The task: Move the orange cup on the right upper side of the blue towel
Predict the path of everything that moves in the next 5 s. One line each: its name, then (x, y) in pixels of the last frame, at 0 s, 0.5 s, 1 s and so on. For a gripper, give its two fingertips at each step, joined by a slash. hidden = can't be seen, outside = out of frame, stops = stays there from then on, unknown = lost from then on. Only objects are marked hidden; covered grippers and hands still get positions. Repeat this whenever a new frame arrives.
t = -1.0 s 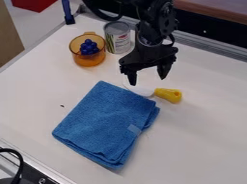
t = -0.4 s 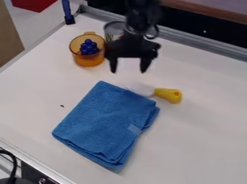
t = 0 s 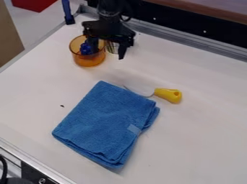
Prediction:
orange transparent cup: (88, 50) (88, 50) (88, 50) (88, 50) (88, 50) (85, 55) (89, 46) (113, 49) (161, 74) (193, 103) (204, 121)
blue toy berry cluster: (89, 48) (89, 48) (89, 48) (89, 48) (89, 48) (85, 53) (89, 45) (111, 46) (154, 72) (183, 102) (194, 121)
black robot gripper: (95, 53)/(121, 59) (93, 50)/(116, 56) (95, 52)/(114, 58) (96, 55)/(113, 60) (98, 58)/(112, 63) (99, 64)/(104, 67) (106, 57)/(110, 60) (134, 57)/(138, 59) (182, 79)/(186, 77) (209, 105)/(214, 101) (216, 122)/(221, 117)

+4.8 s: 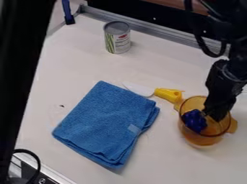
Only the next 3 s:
blue toy berry cluster: (194, 121) (193, 121) (194, 123) (196, 125) stops
black robot gripper: (217, 121)/(222, 117) (215, 122)/(220, 117) (210, 120)/(225, 110) (207, 101)/(228, 89) (180, 89)/(203, 78) (146, 80)/(173, 73) (125, 75)/(154, 70)

